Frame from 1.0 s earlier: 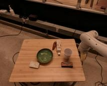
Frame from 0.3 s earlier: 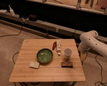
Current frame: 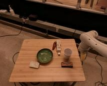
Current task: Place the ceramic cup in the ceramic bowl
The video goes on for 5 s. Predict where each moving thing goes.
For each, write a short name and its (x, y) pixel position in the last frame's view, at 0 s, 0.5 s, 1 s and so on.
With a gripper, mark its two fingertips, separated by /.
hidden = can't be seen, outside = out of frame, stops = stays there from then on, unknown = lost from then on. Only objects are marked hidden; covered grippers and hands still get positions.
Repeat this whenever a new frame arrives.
robot's right gripper: (82, 61)/(79, 50) (82, 61)/(79, 50) (82, 61)/(79, 50) (82, 60)/(77, 50) (80, 60)/(72, 50) (79, 59)/(69, 50) (81, 60)/(70, 53) (78, 59)/(68, 52) (76, 59)/(67, 52) (72, 58)/(67, 55) (69, 57)/(69, 56)

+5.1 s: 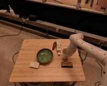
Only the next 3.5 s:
pale translucent cup: (66, 54) (66, 52) (65, 43) (56, 38) (47, 42) (44, 48) (44, 50) (45, 53)
robot's right gripper: (69, 57)/(69, 56) (70, 55)/(69, 55) (69, 46)/(69, 45) (60, 42)/(59, 41) (50, 46)/(50, 45) (49, 52)/(46, 50) (52, 55)/(43, 52) (53, 55)/(43, 53)

